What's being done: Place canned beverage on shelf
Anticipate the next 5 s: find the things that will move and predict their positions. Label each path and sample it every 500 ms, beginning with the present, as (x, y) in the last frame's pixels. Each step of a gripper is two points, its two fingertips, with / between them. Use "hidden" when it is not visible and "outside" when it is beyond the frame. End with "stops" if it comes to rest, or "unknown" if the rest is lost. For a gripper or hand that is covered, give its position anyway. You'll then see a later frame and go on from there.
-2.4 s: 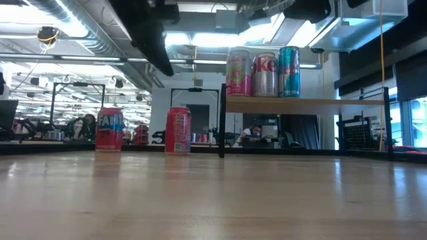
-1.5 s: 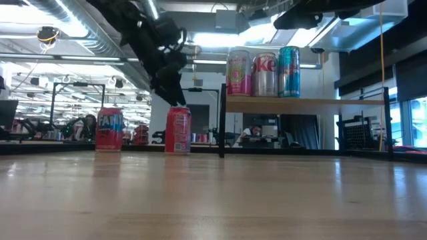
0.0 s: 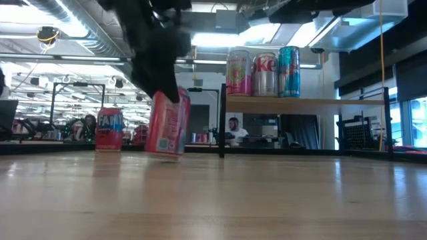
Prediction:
red Fanta can: (168, 123) (169, 112) (173, 115) (174, 115) (174, 115) (173, 116) (173, 115) (155, 128) (116, 138) (91, 142) (97, 139)
robot's left gripper: (166, 108)/(174, 103) (155, 91)/(165, 80) (164, 98)/(179, 80) (164, 88)/(178, 64) (145, 69)/(156, 59) (132, 115)/(147, 115) (148, 108)/(158, 98) (142, 105)/(148, 89) (138, 114)/(135, 100) (104, 136)/(74, 135) (101, 174)/(88, 179)
robot's right gripper: (296, 9)/(271, 21) outside/(276, 18) (324, 15)/(278, 33) (334, 6)/(283, 32) (289, 35)/(241, 59) (207, 78)/(170, 90) (197, 130)/(180, 116) (203, 131)/(196, 113) (205, 135)/(197, 116) stops

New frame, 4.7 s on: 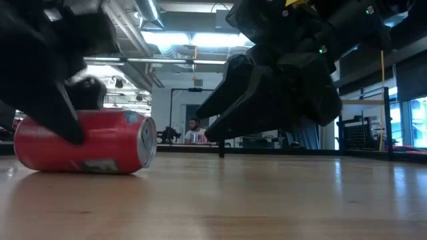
red Fanta can: (85, 141) (105, 137) (149, 29) (141, 0) hidden hidden hidden (161, 0) hidden hidden (322, 12)
robot's left gripper: (107, 142)/(83, 141) (106, 162)/(95, 163) (166, 75)/(151, 50) outside outside outside outside outside (208, 8)/outside (207, 30)/outside (207, 42)/outside
robot's right gripper: (205, 136)/(197, 117) (208, 136)/(199, 117) (272, 36)/(238, 48) outside/(251, 15) outside outside outside outside outside outside outside

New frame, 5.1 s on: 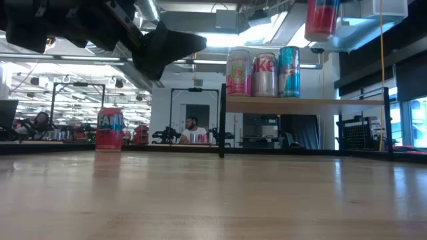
red Fanta can: (322, 12) (326, 33) (318, 49) (311, 65) (303, 81) stops
robot's left gripper: (207, 43)/outside (206, 49)/outside (205, 50)/outside (205, 52)/outside (206, 53)/outside (206, 52)/outside (205, 51)/outside (211, 62)/(201, 19) (196, 70)/(195, 41) (158, 75)/(169, 66) (116, 94)/(134, 96)
robot's right gripper: outside/(318, 1) (314, 21)/(322, 26) (306, 45)/(314, 49) (299, 67)/(307, 72) (290, 76)/(297, 81) (293, 68)/(301, 75) (301, 36)/(308, 46) outside/(289, 7) outside outside outside

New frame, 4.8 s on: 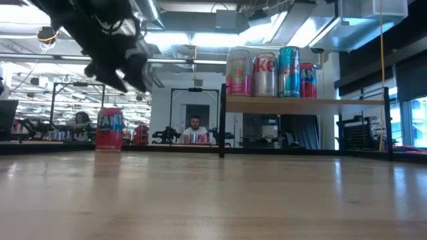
red Fanta can: (109, 130) (109, 130) (110, 130) (128, 128) (160, 114) (210, 111) (264, 112) (272, 114) (270, 115) stops
robot's left gripper: (130, 90)/(147, 90) (109, 102)/(127, 105) (102, 116)/(120, 120) (120, 118)/(132, 121) (156, 96)/(165, 93) (216, 102)/(230, 97) (253, 98)/(282, 81) (256, 91)/(289, 67) (237, 58)/(262, 30) (194, 90)/(216, 91) (210, 103)/(233, 98)
robot's right gripper: outside outside outside outside outside outside/(301, 11) outside/(333, 8) outside outside/(352, 24) outside/(312, 79) (376, 85)/(299, 90)

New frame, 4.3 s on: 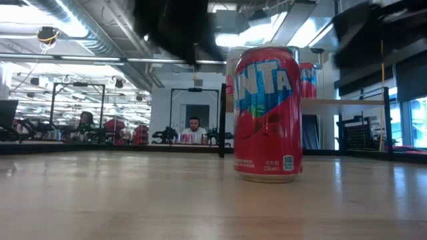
red Fanta can: (268, 115) (267, 115) (266, 115) (266, 115) (264, 115) (264, 113) (326, 30) (343, 27) (335, 37) (325, 55) (316, 72)
robot's left gripper: (203, 63)/(225, 56) (210, 104)/(233, 101) (217, 100)/(240, 89) (209, 112)/(226, 102) (208, 112)/(225, 103) (208, 112)/(225, 103) (205, 111)/(221, 101) (207, 109)/(224, 99) (208, 106)/(227, 98) (207, 106)/(225, 96) (203, 105)/(220, 93)
robot's right gripper: outside/(339, 62) (378, 72)/(294, 84) (338, 87)/(294, 87) (299, 29)/(273, 49) (265, 78)/(249, 88) (262, 87)/(248, 90) (325, 5)/(303, 19) (352, 1)/(342, 12) (339, 19)/(336, 25) (316, 43)/(318, 45) (311, 60)/(314, 64)

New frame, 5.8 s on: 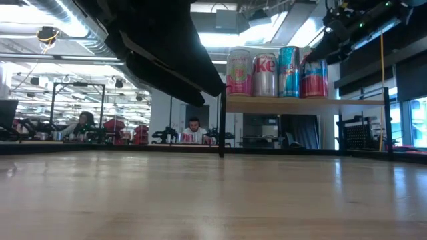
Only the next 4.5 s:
robot's left gripper: (203, 105)/(220, 93) (222, 89)/(247, 70) (253, 23)/(260, 10) (197, 24)/(197, 20) (147, 59)/(146, 57) (126, 67)/(124, 65) (124, 70)/(122, 68) (116, 68)/(114, 66) (106, 54)/(104, 52) (106, 53)/(104, 51)
robot's right gripper: (307, 61)/(311, 68) (310, 5)/(309, 22) (307, 20)/(306, 21) (307, 34)/(307, 34) (308, 35)/(308, 35) (321, 46)/(320, 46) (334, 70)/(334, 70) (333, 73)/(333, 73) (336, 69)/(336, 69) (338, 70)/(338, 70)

